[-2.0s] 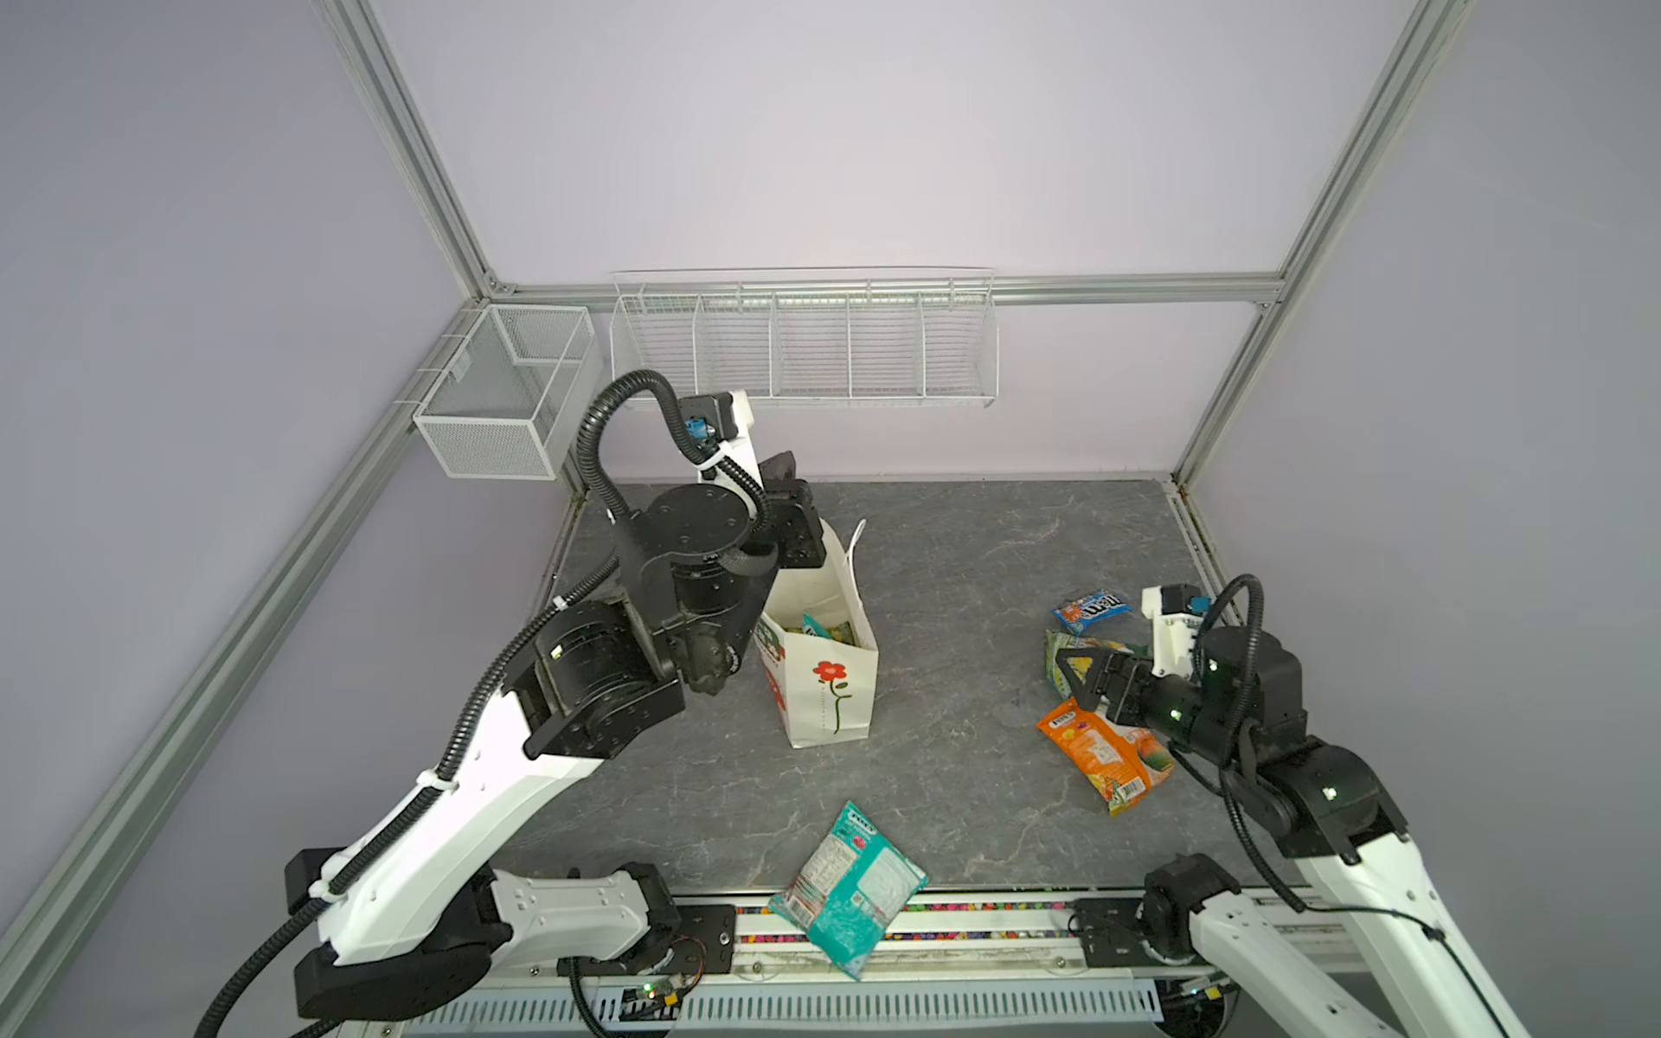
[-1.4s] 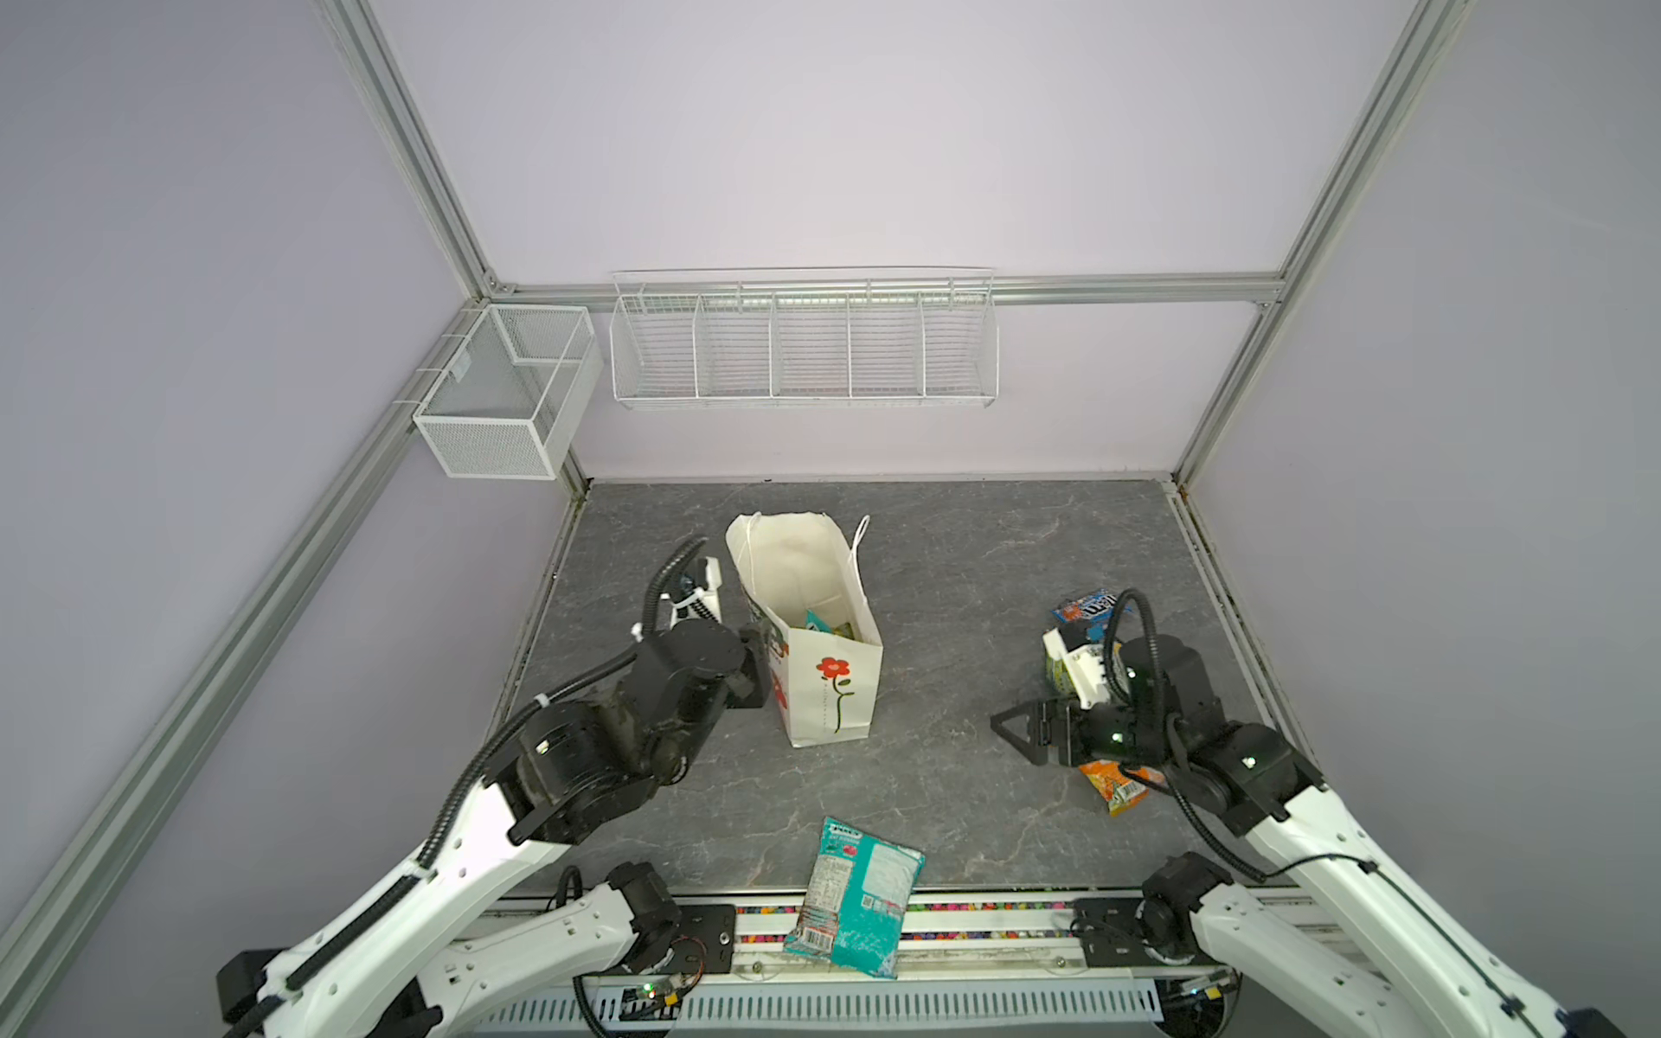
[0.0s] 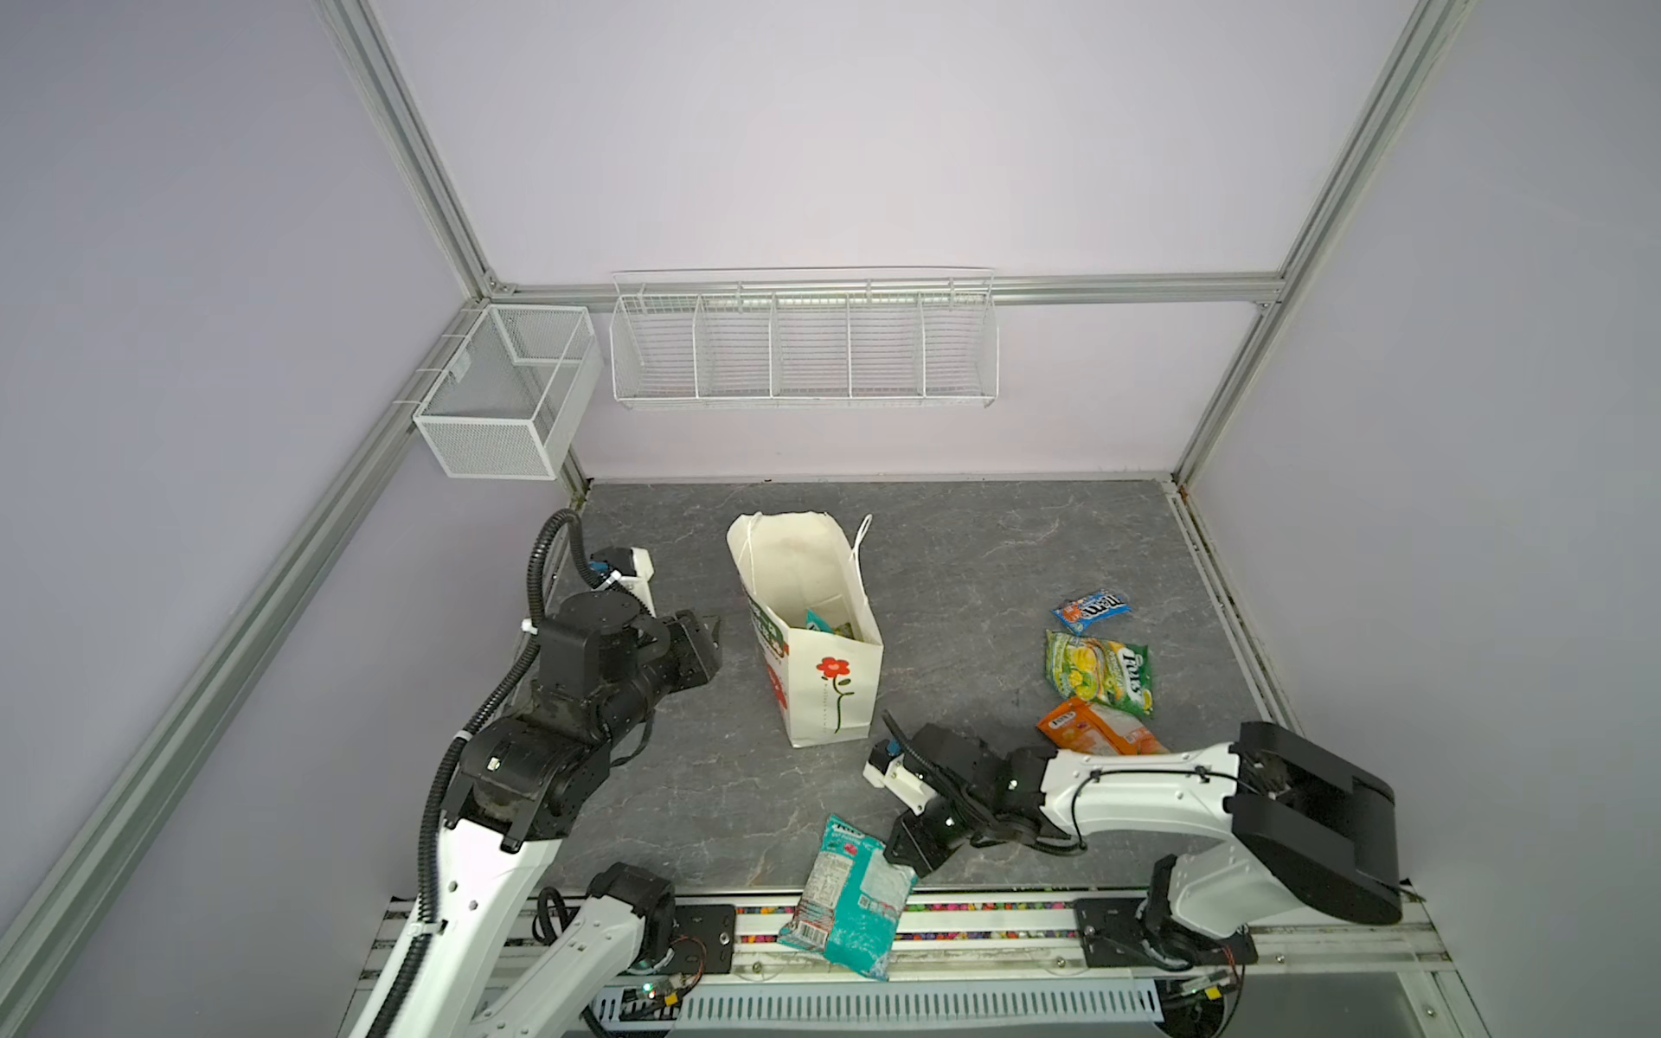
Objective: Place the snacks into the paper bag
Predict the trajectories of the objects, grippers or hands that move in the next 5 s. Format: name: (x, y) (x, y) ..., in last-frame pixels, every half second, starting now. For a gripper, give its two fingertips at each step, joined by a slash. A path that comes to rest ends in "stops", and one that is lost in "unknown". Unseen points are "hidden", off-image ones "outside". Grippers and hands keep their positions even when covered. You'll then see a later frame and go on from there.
teal snack pouch: (849, 898) (884, 814) (888, 768) (911, 719) (919, 675) (893, 638) (869, 599) (852, 563) (837, 550) stops
left gripper: (719, 623)/(693, 615) (717, 623)/(691, 617) (703, 623)/(677, 620) (698, 625)/(672, 623) (696, 620)/(670, 620) (693, 628)/(664, 631) (698, 640)/(664, 648) (705, 651)/(671, 659) (711, 659)/(677, 666) stops
right gripper: (888, 846)/(895, 859) (895, 801)/(903, 813) (911, 760)/(919, 771) (927, 716)/(934, 727) (934, 675)/(939, 682) (911, 636)/(916, 644) (884, 592)/(889, 600) (866, 554)/(871, 563) (846, 535)/(851, 544) (834, 530)/(840, 540) (830, 532)/(838, 542)

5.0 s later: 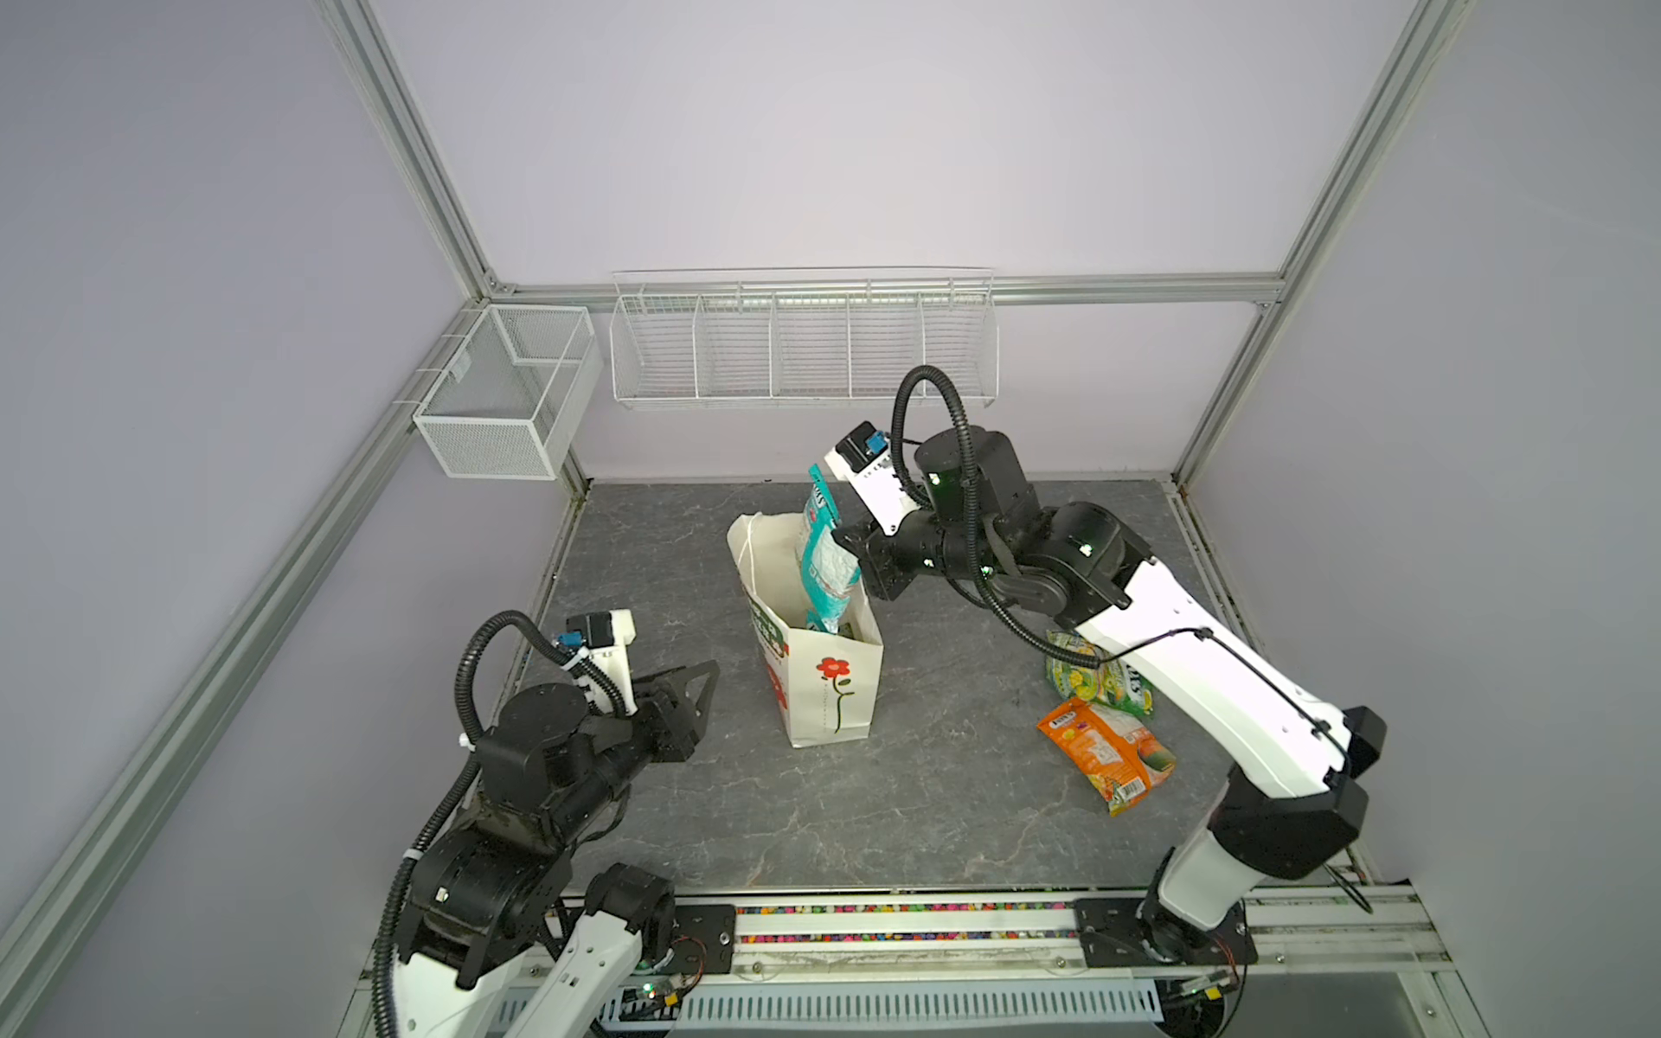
teal snack pouch: (828, 553) (820, 602) (812, 618) stops
left gripper: (719, 662)/(683, 670) (722, 664)/(685, 670) (732, 664)/(698, 672) (797, 685)/(765, 683) (885, 703)/(854, 693) (961, 708)/(934, 699) (1022, 733)/(1000, 716) (1046, 751)/(1030, 727) (1070, 770)/(1061, 737) (1086, 775)/(1075, 741) (1098, 775)/(1082, 741)
right gripper: (830, 532)/(838, 542) (812, 545)/(846, 576) (823, 571)/(864, 615) (849, 595)/(894, 641) (919, 605)/(958, 656) (1013, 609)/(1040, 668) (1063, 628)/(1080, 686) (1081, 644)/(1095, 701) (1099, 659)/(1110, 716) (1106, 667)/(1116, 724) (1109, 672)/(1119, 730)

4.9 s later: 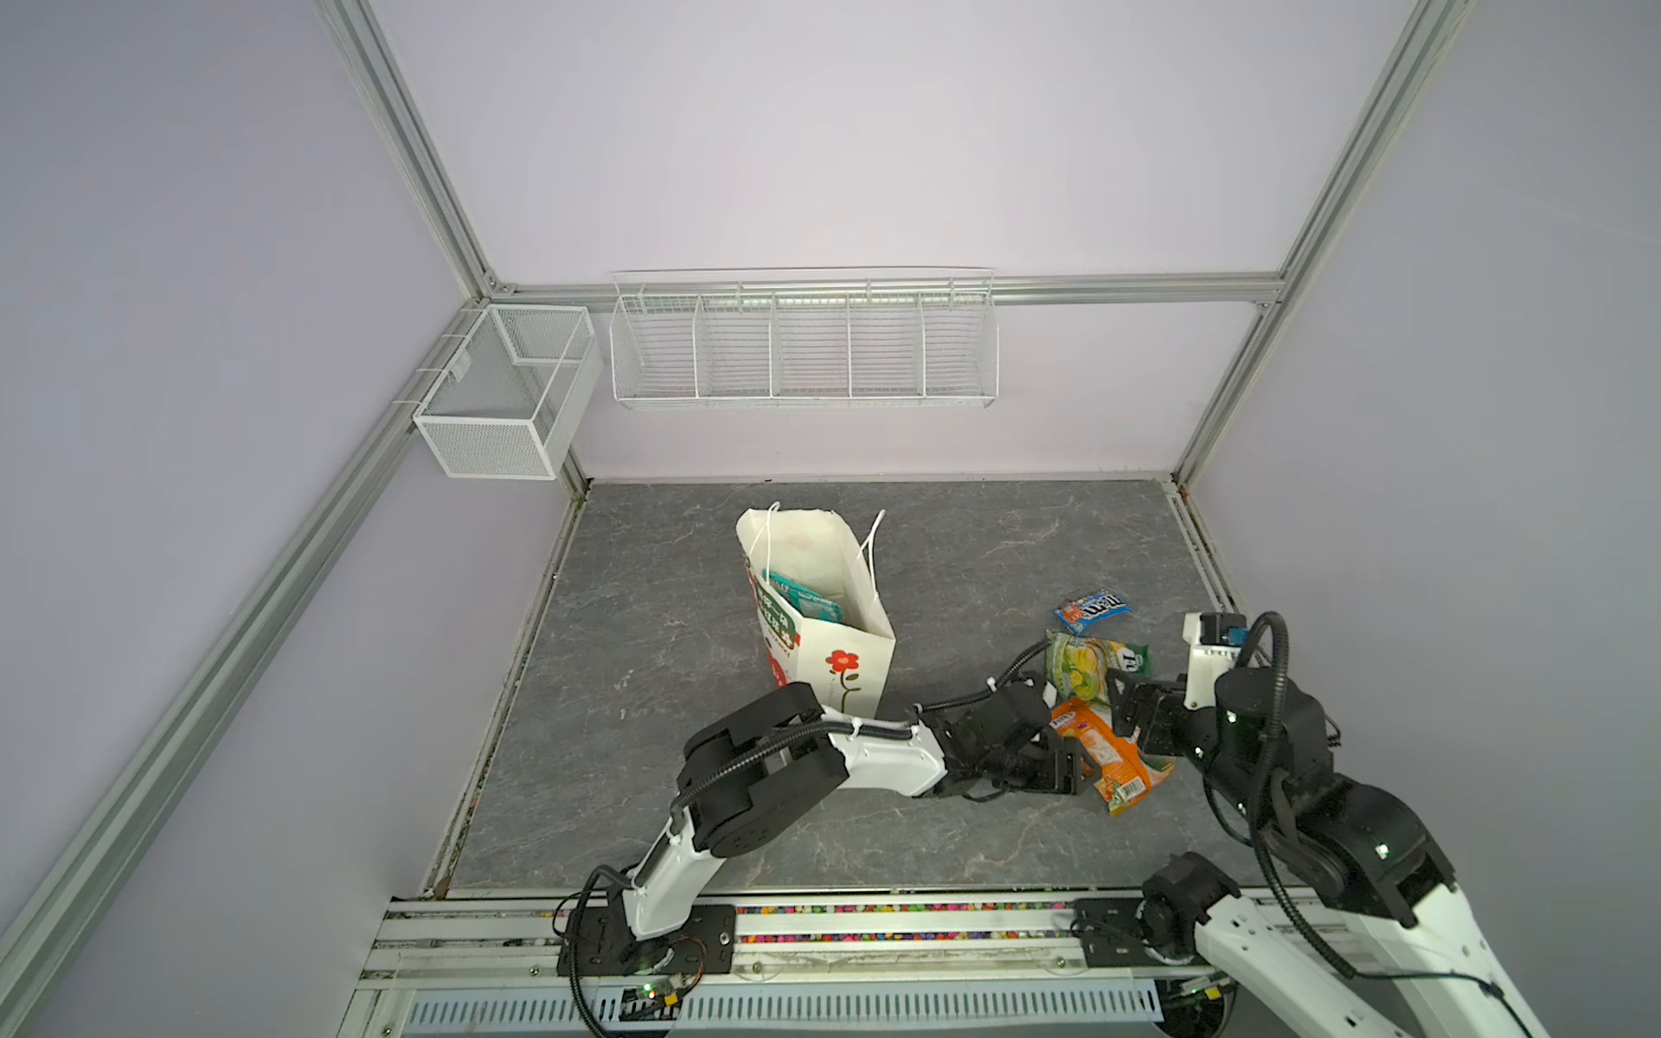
orange snack packet: (1106, 753) (1106, 753) (1106, 753) (1106, 753) (1106, 753) (1103, 753) (1095, 750) (1072, 742) (1041, 716) (1025, 670) (1006, 618)
left gripper: (1098, 776)/(1082, 742) (1098, 769)/(1082, 737) (1096, 763)/(1081, 735) (1090, 758)/(1077, 737) (1085, 753)/(1077, 742) (1077, 753)/(1072, 745) (1067, 750)/(1062, 740) (1064, 742)/(1059, 732) (1064, 727)/(1056, 716) (1056, 688)/(1046, 677) (1043, 655)/(1033, 645)

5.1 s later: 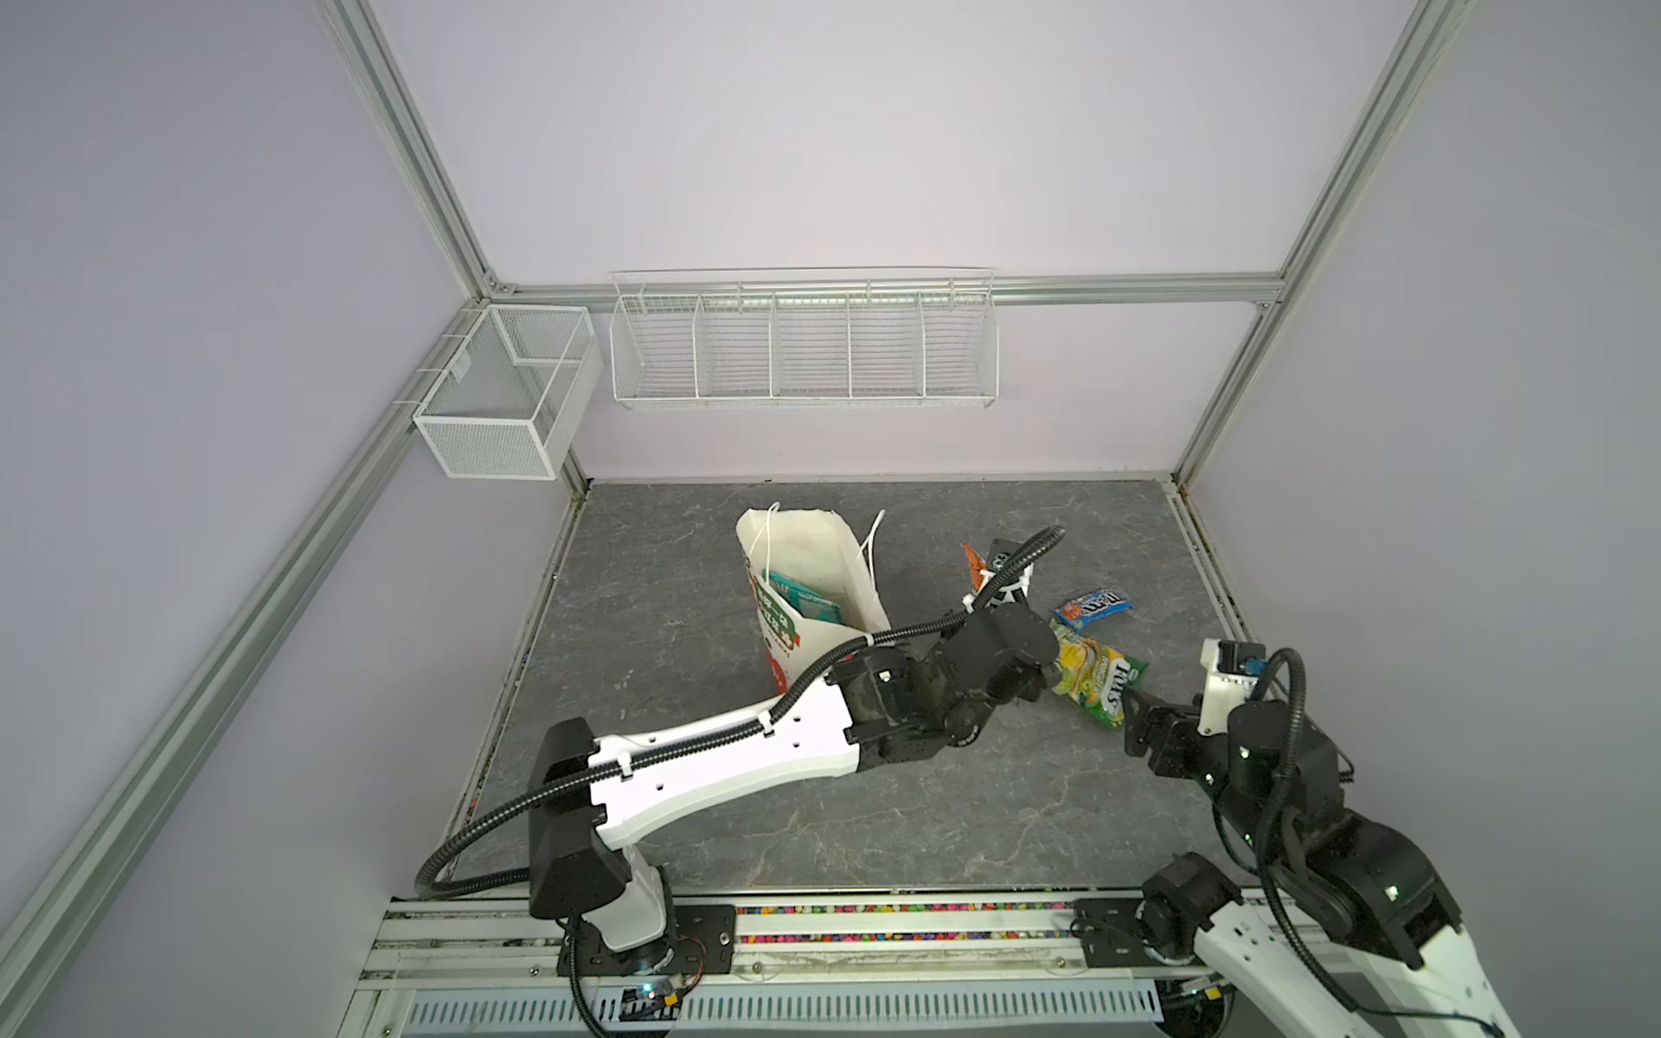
orange snack packet: (1002, 607) (986, 576) (966, 548) (915, 523) (842, 507) (799, 515) (797, 529) (818, 538) (819, 545) (821, 564) (822, 598)
left gripper: (1041, 649)/(1030, 638) (1030, 623)/(1020, 612) (999, 586)/(989, 579) (948, 561)/(938, 554) (867, 540)/(857, 535) (819, 539)/(809, 534) (810, 537)/(799, 532) (837, 545)/(826, 539) (841, 545)/(827, 538) (837, 544)/(819, 534) (822, 542)/(798, 527)

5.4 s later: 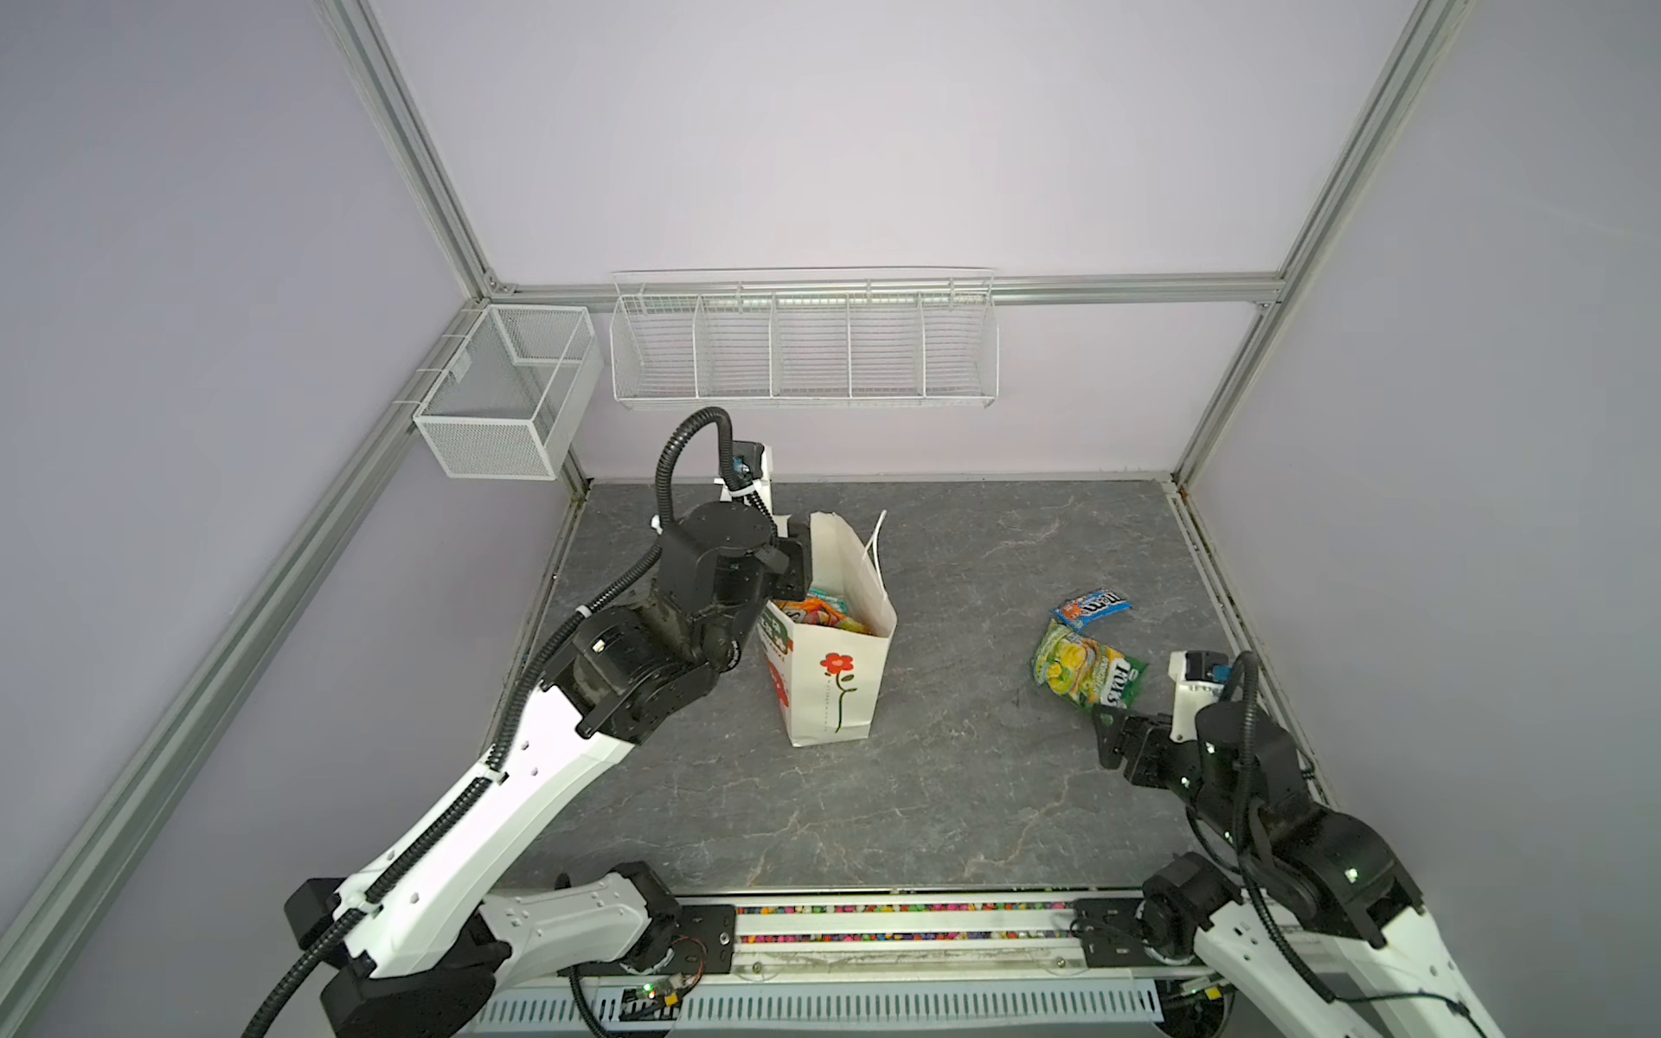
left gripper: (810, 540)/(781, 522) (792, 530)/(763, 515) (772, 527)/(745, 518) (747, 562)/(721, 554) (728, 608)/(703, 599) (720, 634)/(697, 629) (716, 649)/(694, 646) (714, 659)/(693, 657) stops
right gripper: (1093, 706)/(1103, 763) (1089, 706)/(1101, 763) (1085, 705)/(1098, 762) (1084, 697)/(1093, 746) (1098, 682)/(1094, 719) (1128, 668)/(1108, 699) (1152, 666)/(1126, 695) (1161, 664)/(1131, 693) (1155, 670)/(1123, 697) (1141, 675)/(1110, 701) (1137, 680)/(1103, 703)

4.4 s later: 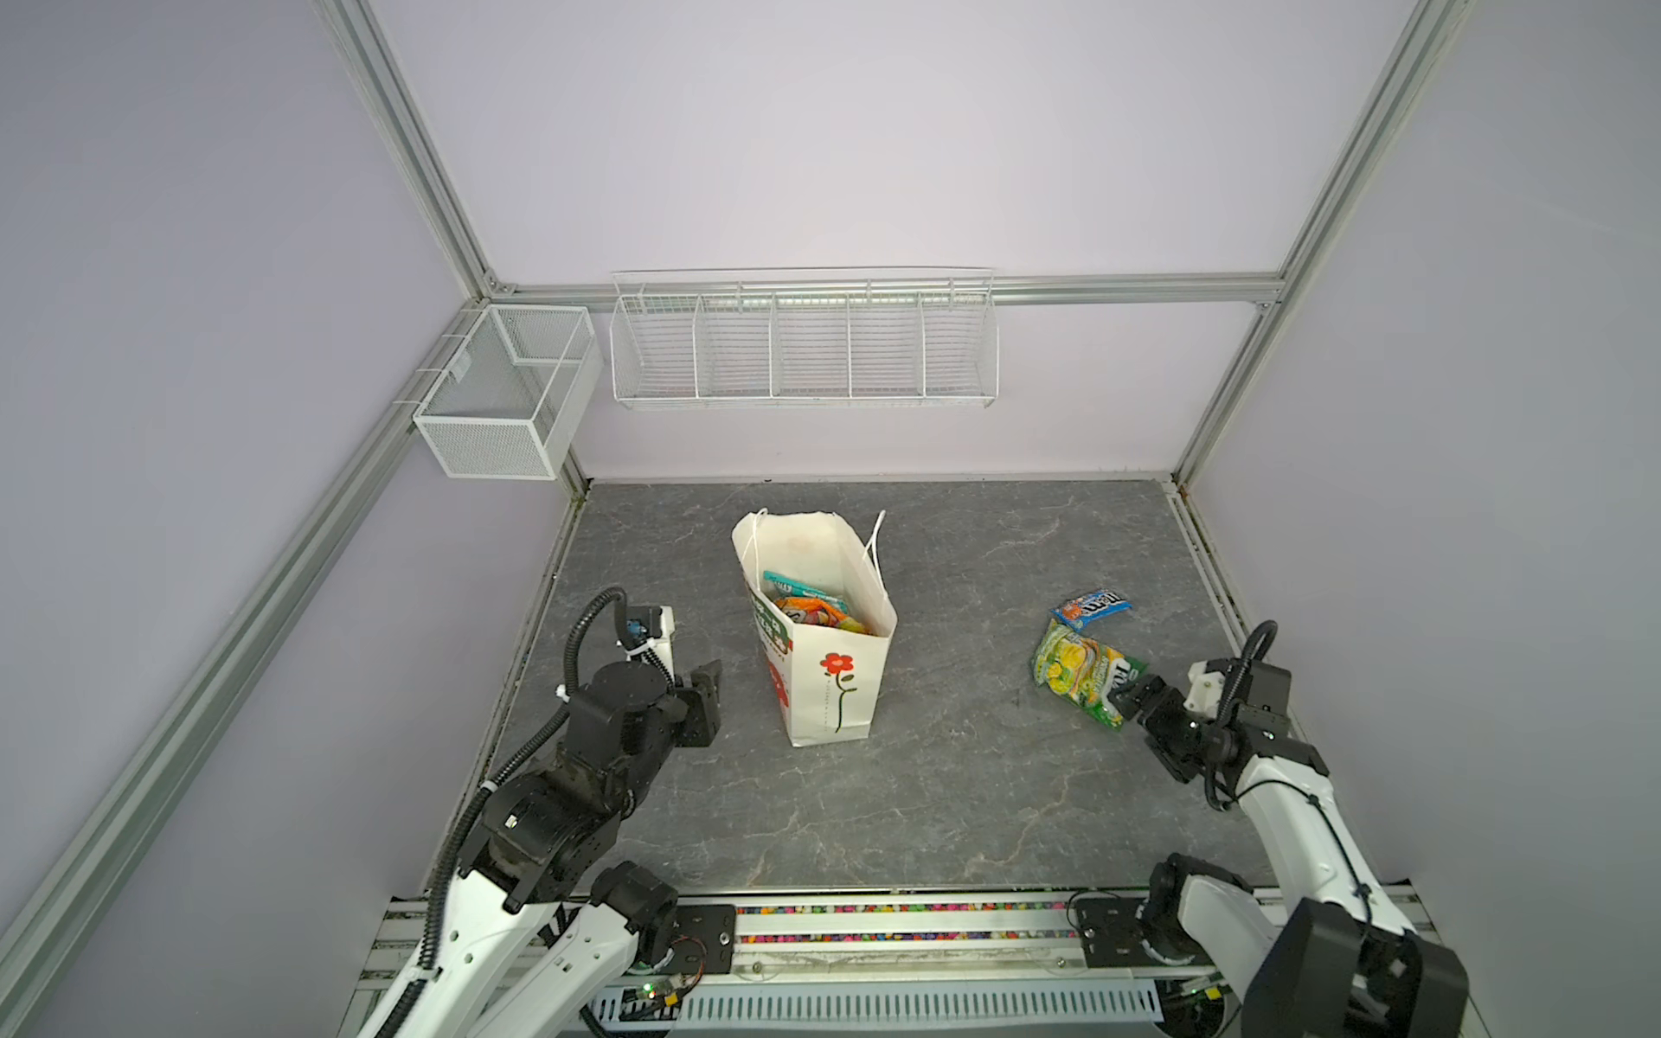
green and yellow snack packet: (1087, 672) (1087, 672) (1087, 672) (1085, 672) (1077, 667) (1075, 670) (1100, 670) (1112, 629) (1077, 593) (1018, 560) (963, 529)
right gripper: (1142, 675)/(1111, 701) (1137, 679)/(1104, 703) (1132, 664)/(1098, 685) (1127, 648)/(1093, 665) (1121, 659)/(1100, 675) (1119, 682)/(1106, 693) (1132, 667)/(1121, 675) (1130, 618)/(1121, 626) (1089, 581)/(1082, 589) (1029, 549)/(1023, 557) (973, 519)/(968, 527)

